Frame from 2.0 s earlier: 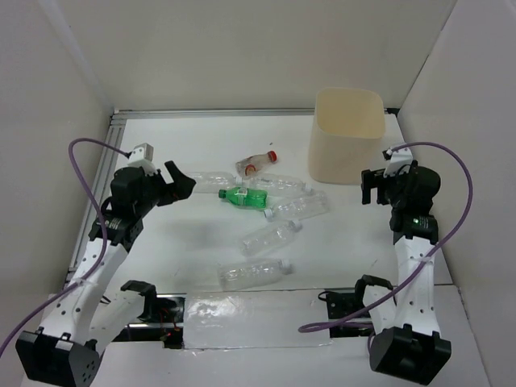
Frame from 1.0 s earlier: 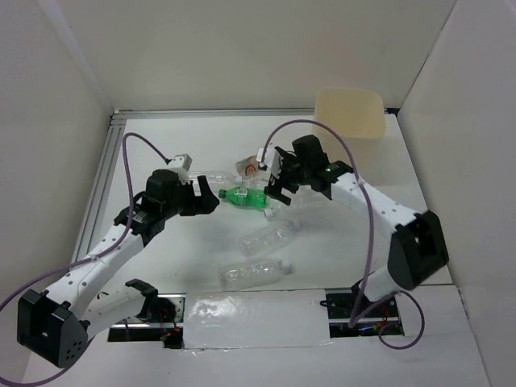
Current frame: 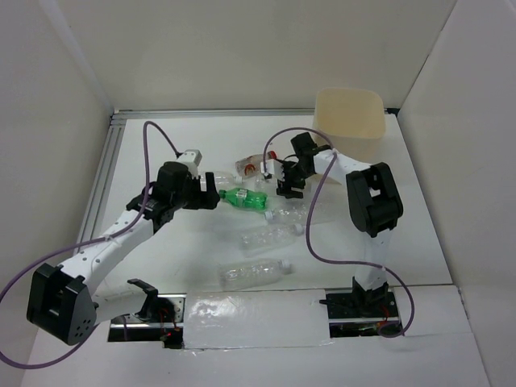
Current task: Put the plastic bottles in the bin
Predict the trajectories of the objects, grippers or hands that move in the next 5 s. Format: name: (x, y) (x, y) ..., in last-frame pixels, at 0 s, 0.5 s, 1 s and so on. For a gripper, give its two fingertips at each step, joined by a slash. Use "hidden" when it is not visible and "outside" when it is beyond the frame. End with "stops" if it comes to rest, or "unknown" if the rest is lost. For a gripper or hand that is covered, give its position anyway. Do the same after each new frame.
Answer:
clear plastic bottle: (284, 185) (296, 180) (284, 128) (338, 98) hidden hidden hidden hidden hidden hidden hidden
clear plastic bottle: (210, 182) (210, 182) (210, 182) (211, 182) (212, 180) (218, 172) (223, 173) (254, 103) (340, 64) (342, 63) (348, 79)
small red-capped bottle: (256, 164) (256, 164) (256, 164) (256, 164) (256, 163) (258, 151) stops
beige bin: (347, 136) (360, 134) stops
robot's left gripper: (195, 195)/(219, 197) (195, 182)/(217, 188) (193, 169)/(213, 182) (196, 171)/(212, 186) (199, 166)/(213, 181) (206, 177)/(215, 196) (207, 180)/(214, 191) (235, 115)/(246, 128) (334, 84)/(344, 96) (338, 87)/(351, 94) (341, 101)/(354, 108)
robot's right gripper: (287, 198)/(285, 180) (298, 193)/(294, 176) (284, 140)/(287, 118) (325, 113)/(339, 93) (342, 122)/(359, 104) (352, 139)/(369, 121) (352, 144)/(367, 126) (364, 145)/(364, 144) (359, 168)/(361, 166) (356, 178)/(358, 176) (355, 186)/(357, 183)

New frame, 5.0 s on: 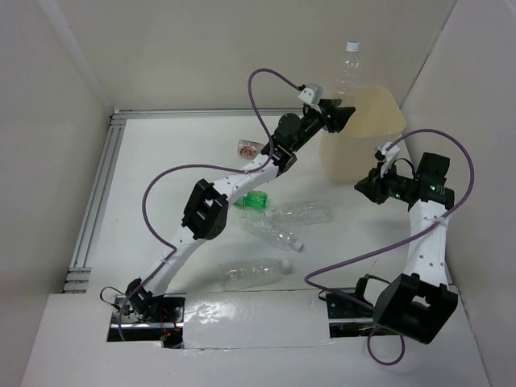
clear plastic bottle: (348, 79) (355, 83) (377, 118) (361, 130) hidden hidden hidden hidden hidden hidden hidden
wide clear plastic bottle: (300, 213) (300, 213) (300, 213) (300, 213) (300, 213) (299, 208) (296, 171) (324, 96) (348, 102) (346, 112) (346, 114)
wide clear plastic bottle: (254, 273) (254, 273) (254, 273) (254, 273) (254, 273) (254, 273) (254, 273) (254, 271) (257, 264) (258, 263) (289, 191)
robot's left gripper: (341, 101)/(354, 108) (345, 104)/(360, 114) (343, 106)/(363, 120) (325, 80)/(346, 93) (233, 145)/(255, 154) (196, 202)/(219, 202) (225, 225)/(242, 238) (242, 241)/(255, 263) (245, 250)/(258, 272) (248, 255)/(256, 271) (269, 231)/(277, 249)
robot's right gripper: (355, 186)/(357, 183) (354, 188)/(356, 186) (353, 189)/(356, 187) (344, 205)/(357, 181) (309, 222)/(306, 195) (305, 224)/(302, 206) (298, 185)/(297, 170) (322, 116)/(333, 103) (344, 117)/(366, 102) (350, 118)/(371, 104) (365, 120)/(372, 113)

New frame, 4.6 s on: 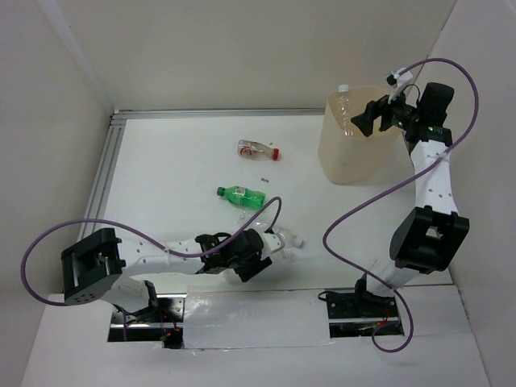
wide clear plastic bottle: (258, 263) (300, 166) (335, 89) (347, 77) (352, 93) (346, 114) (357, 131) stops
slim clear plastic bottle: (270, 231) (270, 231) (270, 231) (270, 231) (270, 231) (270, 231) (270, 231) (270, 231) (271, 232) (269, 232) (290, 175)
robot's left gripper: (248, 256)/(256, 272) (281, 191)/(292, 209) (336, 93)/(347, 101) (345, 85)/(356, 90) (349, 100)/(362, 105) (345, 101)/(363, 107) (319, 84)/(340, 93) (230, 152)/(254, 157) (187, 204)/(211, 203) (190, 210)/(215, 213) (202, 187)/(225, 197)
robot's right gripper: (351, 118)/(372, 104) (376, 123)/(376, 123) (366, 164)/(366, 164) (357, 186)/(357, 186) (355, 190)/(355, 190) (355, 191)/(355, 191) (347, 205)/(358, 179) (292, 240)/(289, 219) (264, 241)/(268, 220) (270, 246)/(273, 229) (271, 184)/(273, 163)

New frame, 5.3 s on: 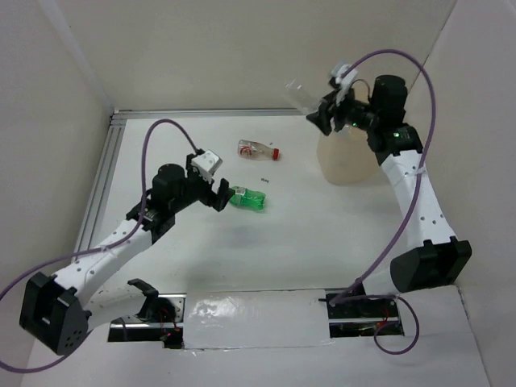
slim clear plastic bottle: (316, 108) (359, 95) (357, 113) stops
green plastic bottle: (243, 197) (243, 198) (244, 200) (262, 182) (327, 71) (333, 85) (338, 88) (340, 103) (339, 119) (339, 126) (339, 126)
robot's left gripper: (214, 174)/(235, 190) (243, 184)/(254, 206) (246, 188)/(252, 206) (259, 177)/(267, 193) (325, 61)/(339, 75) (330, 79)/(341, 82) (338, 83)/(348, 84) (337, 95)/(348, 94) (335, 95)/(353, 97) (286, 77)/(306, 84) (191, 178)/(214, 179)
robot's right gripper: (307, 116)/(320, 100) (346, 103)/(368, 91) (360, 118)/(380, 106) (368, 136)/(376, 130) (372, 144)/(373, 144) (367, 157)/(367, 157) (362, 166)/(362, 165) (358, 172)/(358, 172) (352, 178)/(363, 166) (330, 188)/(336, 161) (258, 174)/(264, 149)

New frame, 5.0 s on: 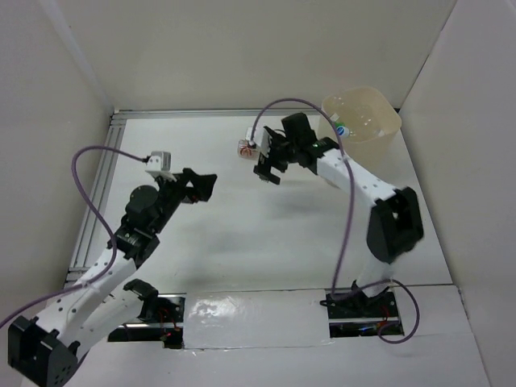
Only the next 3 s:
small red-capped bottle: (258, 151) (257, 152) (256, 159) (270, 125) (383, 100) (375, 121) (378, 129)
robot's left gripper: (192, 173)/(215, 174) (181, 208)/(203, 207) (180, 212)/(202, 210) (202, 214)/(223, 215) (221, 205)/(240, 210) (223, 204)/(244, 210) (227, 196)/(249, 203)
robot's right gripper: (260, 177)/(266, 151) (250, 166)/(258, 145) (254, 167)/(255, 157) (255, 123)/(259, 107) (372, 111)/(383, 106) (362, 123)/(381, 111) (378, 116)/(410, 107)

